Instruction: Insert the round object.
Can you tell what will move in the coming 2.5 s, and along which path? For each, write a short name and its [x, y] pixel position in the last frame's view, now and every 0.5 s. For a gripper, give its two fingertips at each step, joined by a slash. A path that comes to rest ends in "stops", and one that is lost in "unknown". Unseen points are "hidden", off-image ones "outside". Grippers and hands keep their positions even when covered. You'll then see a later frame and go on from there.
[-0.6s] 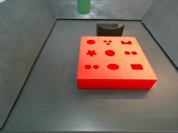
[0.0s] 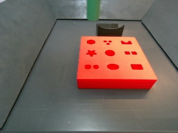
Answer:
green cylinder: [93, 6] [109, 12] [115, 27] [117, 34] [115, 37] [114, 39]
robot gripper: outside [103, 6]/[117, 6] [108, 25]/[123, 26] [111, 32]/[124, 32] [109, 35]/[123, 36] [108, 37]/[122, 37]

